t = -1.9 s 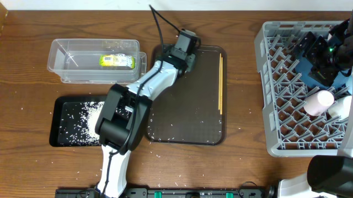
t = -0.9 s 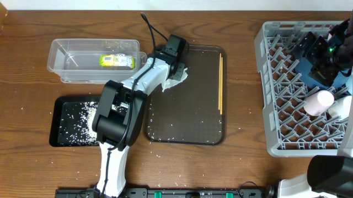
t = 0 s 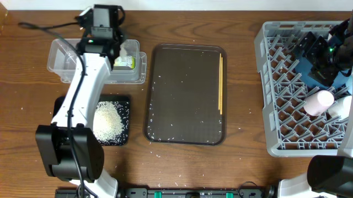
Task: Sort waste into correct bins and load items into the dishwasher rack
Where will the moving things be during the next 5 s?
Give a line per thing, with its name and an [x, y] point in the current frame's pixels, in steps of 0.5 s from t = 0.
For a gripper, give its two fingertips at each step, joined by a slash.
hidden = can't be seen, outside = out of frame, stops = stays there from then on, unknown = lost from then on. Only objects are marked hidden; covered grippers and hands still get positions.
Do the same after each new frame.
crumpled white napkin: [117, 53] [116, 56] [114, 63] stops
robot's left gripper: [109, 35]/[111, 33] [106, 39]/[108, 36] [98, 51]/[103, 40] [99, 54]/[107, 39] [57, 65]/[65, 43] [48, 90]/[58, 64] stops
robot's right gripper: [287, 51]/[309, 73] [287, 51]/[309, 73] [287, 51]/[309, 73] [287, 51]/[309, 73] [287, 51]/[309, 73] [287, 51]/[309, 73] [288, 50]/[309, 72] [250, 58]/[272, 75] [198, 75]/[225, 78] [198, 79]/[224, 81] [208, 82]/[231, 86]

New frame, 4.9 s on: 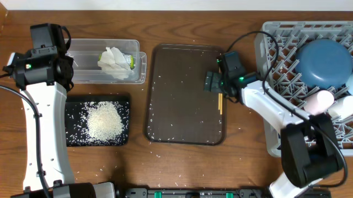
robot's right gripper: [207, 81]/[230, 86] [198, 80]/[221, 83] [191, 77]/[214, 78] [192, 79]/[215, 81] [196, 80]/[220, 83] [199, 81]/[220, 83] [202, 82]/[221, 85] [201, 83]/[221, 86] [201, 83]/[220, 86] [202, 83]/[219, 86] [209, 85]/[217, 86]

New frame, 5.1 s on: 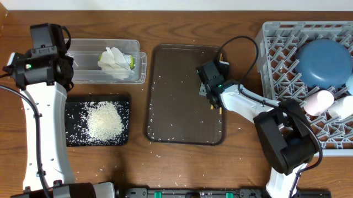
wooden chopstick: [217, 81] [214, 81] [214, 82] [212, 82] [233, 70] [269, 64] [276, 69] [276, 79] [275, 83] stops
robot's right gripper: [210, 85]/[216, 86] [212, 85]/[214, 86] [213, 86]/[213, 86] [209, 88]/[209, 88] [234, 74]/[234, 74] [276, 71]/[276, 71] [280, 73]/[281, 73] [263, 74]/[289, 77] [225, 74]/[247, 77] [203, 76]/[227, 79] [186, 83]/[210, 87]

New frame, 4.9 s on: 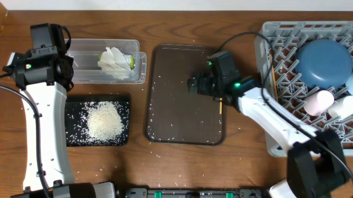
wooden chopstick: [221, 86] [221, 86] [221, 86] [221, 86] [221, 86] [221, 86] [220, 85] [212, 85] [213, 85] [235, 73] [268, 55]
robot's right gripper: [188, 82]/[212, 86] [188, 90]/[212, 92] [190, 88]/[214, 91] [194, 83]/[219, 86] [197, 83]/[220, 86] [199, 82]/[222, 85] [202, 85]/[221, 88] [209, 86]/[215, 87] [213, 87]/[213, 87] [218, 74]/[218, 74] [270, 59]/[270, 59]

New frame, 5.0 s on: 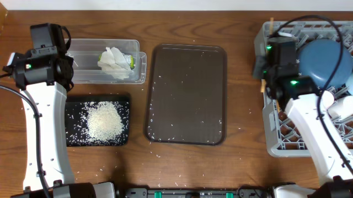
wooden chopstick: [267, 55] [278, 59] [279, 67] [274, 77] stops
robot's left gripper: [48, 91]/[58, 64] [48, 91]/[58, 64] [48, 91]/[58, 64] [48, 91]/[58, 64] [48, 91]/[58, 64] [48, 91]/[58, 64] [48, 91]/[58, 64] [48, 91]/[58, 64] [48, 91]/[58, 64] [47, 104]/[59, 77] [66, 116]/[79, 91]
robot's right gripper: [268, 60]/[268, 60] [286, 61]/[286, 61] [267, 64]/[293, 67] [263, 71]/[289, 78] [264, 80]/[290, 90] stops

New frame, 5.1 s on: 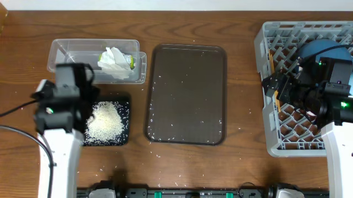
robot's left gripper: [76, 112]/[90, 88] [92, 132]/[110, 112] [94, 123]/[116, 111] [105, 121]/[127, 115] [106, 116]/[128, 112] [105, 112]/[128, 110] stops

